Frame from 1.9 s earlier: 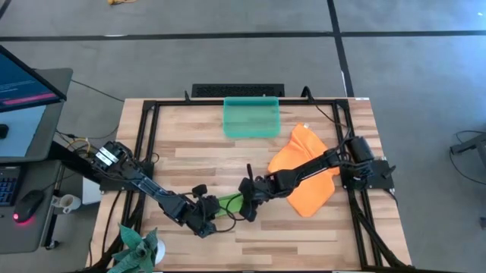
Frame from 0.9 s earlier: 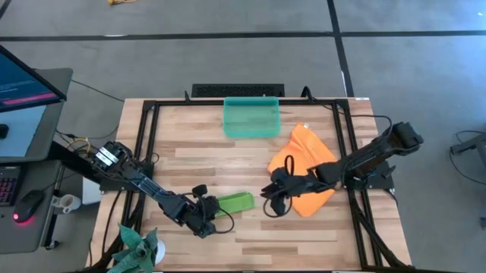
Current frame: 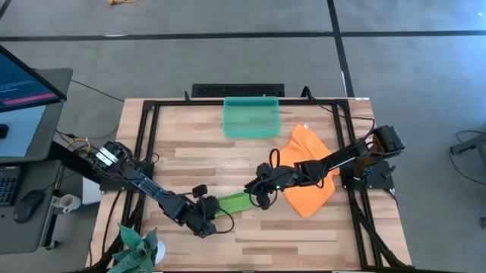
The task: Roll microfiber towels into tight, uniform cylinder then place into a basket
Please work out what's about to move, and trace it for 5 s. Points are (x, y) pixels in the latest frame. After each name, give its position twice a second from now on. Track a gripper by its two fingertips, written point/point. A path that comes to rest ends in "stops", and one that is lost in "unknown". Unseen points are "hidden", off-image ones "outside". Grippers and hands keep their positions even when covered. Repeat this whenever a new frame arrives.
robot's right gripper: (243, 191)/(244, 187) (238, 191)/(239, 182) (240, 196)/(243, 185) (244, 203)/(247, 193) (246, 203)/(248, 194) (250, 192)/(253, 184) (249, 206)/(251, 198) (243, 203)/(245, 196) (247, 204)/(248, 195) (245, 204)/(247, 198) (247, 203)/(247, 202)

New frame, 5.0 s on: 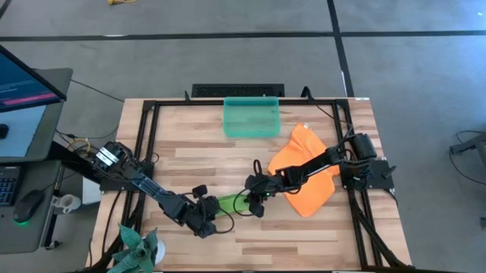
robot's left gripper: (215, 207)/(216, 211) (208, 201)/(210, 210) (202, 191)/(205, 198) (210, 192)/(212, 200) (207, 194)/(211, 204) (208, 199)/(211, 206) (210, 200)/(211, 206) (209, 197)/(210, 204) (209, 198)/(210, 205) (208, 208)/(207, 216) (208, 209)/(208, 216)

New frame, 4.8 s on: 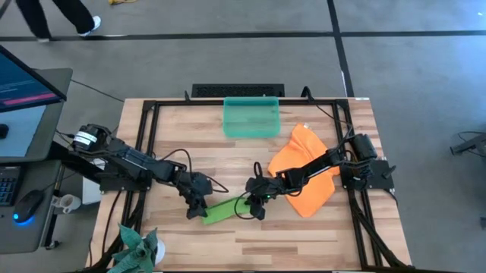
green microfiber towel: (226, 209) (227, 210) (230, 206) (233, 194) (237, 170) (243, 144) (249, 123) (252, 124) (253, 127) stops
robot's left gripper: (208, 209)/(208, 216) (211, 212)/(210, 218) (211, 211)/(211, 211) (213, 197)/(213, 197) (217, 173)/(217, 174) (225, 135)/(226, 135) (231, 119)/(231, 119) (233, 122)/(233, 122) (233, 125)/(233, 128) (236, 118)/(236, 123) (237, 111)/(237, 116)
robot's right gripper: (247, 204)/(247, 203) (247, 203)/(247, 203) (248, 202)/(248, 202) (248, 189)/(248, 189) (251, 167)/(251, 167) (256, 139)/(256, 138) (265, 121)/(265, 120) (270, 121)/(270, 121) (272, 125)/(273, 125) (273, 127)/(273, 126) (273, 130)/(276, 123)

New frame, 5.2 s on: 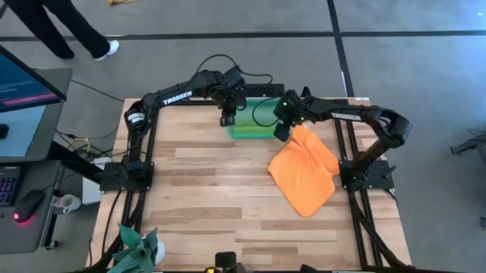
orange microfiber towel: (304, 171) (304, 171) (304, 171) (304, 171) (304, 171) (304, 171) (304, 171) (301, 172) (296, 176) stops
robot's left gripper: (235, 111)/(235, 115) (237, 130)/(237, 135) (255, 167)/(254, 172) (257, 187)/(255, 192) (248, 190)/(247, 195) (245, 188)/(244, 193) (244, 188)/(243, 193) (248, 187)/(247, 192) (255, 187)/(255, 192) (254, 179)/(254, 184) (252, 181)/(252, 186)
robot's right gripper: (275, 128)/(279, 120) (283, 153)/(286, 145) (284, 166)/(289, 158) (280, 172)/(284, 165) (273, 178)/(276, 170) (267, 175)/(270, 168) (269, 173)/(272, 168) (267, 178)/(267, 177) (257, 186)/(257, 185) (260, 187)/(260, 186) (260, 190)/(260, 190)

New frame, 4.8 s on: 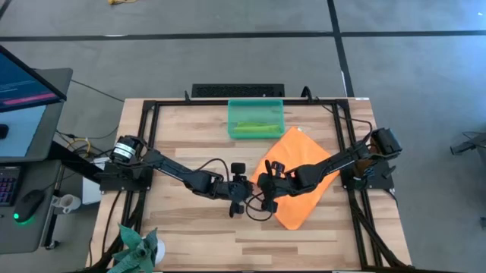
orange microfiber towel: (295, 178) (295, 179) (295, 181) (295, 181) (293, 181) (289, 181) (282, 181) (277, 183) (272, 190) (263, 197) (263, 198)
robot's left gripper: (254, 183)/(254, 188) (252, 181)/(252, 186) (252, 188)/(251, 193) (252, 184)/(252, 189) (250, 186)/(250, 186) (244, 186)/(244, 186) (232, 173)/(232, 173) (228, 174)/(228, 174) (221, 201)/(221, 201) (217, 225)/(217, 225) (225, 214)/(225, 214)
robot's right gripper: (260, 187)/(260, 186) (259, 193)/(259, 192) (259, 194)/(259, 194) (257, 195)/(257, 194) (257, 198)/(258, 195) (262, 200)/(264, 195) (277, 211)/(279, 207) (279, 217)/(280, 212) (276, 201)/(278, 196) (280, 199)/(283, 195) (277, 206)/(279, 201)

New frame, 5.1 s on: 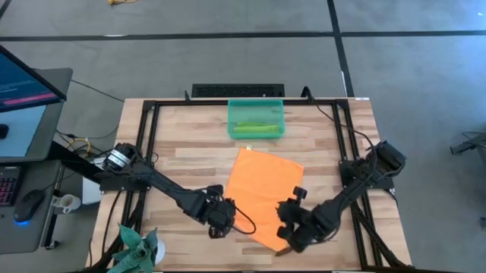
robot's right gripper: (275, 208)/(277, 203) (273, 216)/(275, 210) (264, 211)/(266, 205) (254, 224)/(256, 215) (261, 229)/(262, 218) (288, 226)/(291, 216) (282, 244)/(282, 234) (279, 256)/(278, 246) (279, 246)/(279, 238) (280, 245)/(280, 244) (274, 249)/(274, 249)

